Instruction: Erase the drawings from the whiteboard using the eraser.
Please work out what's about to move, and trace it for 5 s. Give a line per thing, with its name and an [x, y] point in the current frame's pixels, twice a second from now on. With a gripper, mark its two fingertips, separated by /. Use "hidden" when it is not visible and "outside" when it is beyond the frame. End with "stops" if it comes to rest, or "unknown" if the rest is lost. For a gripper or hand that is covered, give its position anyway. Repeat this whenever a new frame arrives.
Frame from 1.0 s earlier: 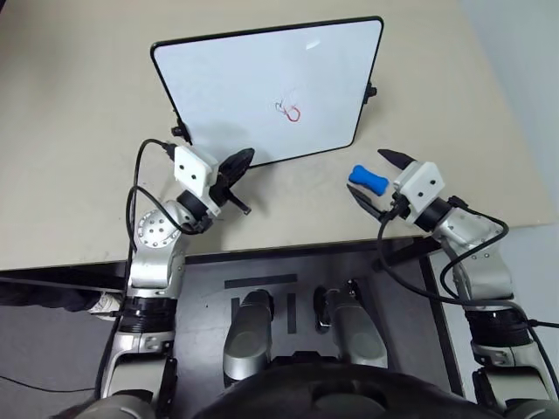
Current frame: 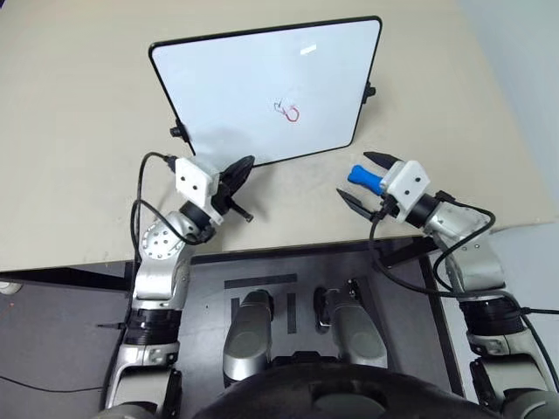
blue bone-shaped eraser: [368, 180] [368, 180] [369, 178] [368, 179] [328, 138] [301, 90] [293, 126] [299, 89] [294, 126] [284, 94] [277, 115]
left gripper: [252, 155]/[254, 159] [242, 160]/[244, 163] [245, 162]/[247, 166] [245, 162]/[247, 166] [245, 160]/[247, 163] stops
right gripper: [363, 153]/[336, 189] [362, 169]/[342, 203] [365, 171]/[346, 204] [364, 178]/[361, 184] [327, 140]/[324, 146] [300, 93]/[298, 100] [292, 128]/[290, 134] [298, 92]/[296, 99] [293, 128]/[292, 134] [283, 97]/[282, 104] [277, 118]/[276, 125]

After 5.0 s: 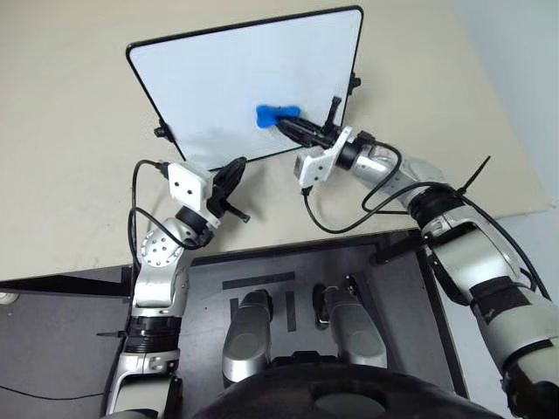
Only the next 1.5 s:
blue bone-shaped eraser: [277, 115] [300, 148] [356, 186] [360, 186]
right gripper: [277, 118]/[276, 125] [300, 150]/[298, 155] [353, 187]/[350, 196] [376, 153]/[355, 189]

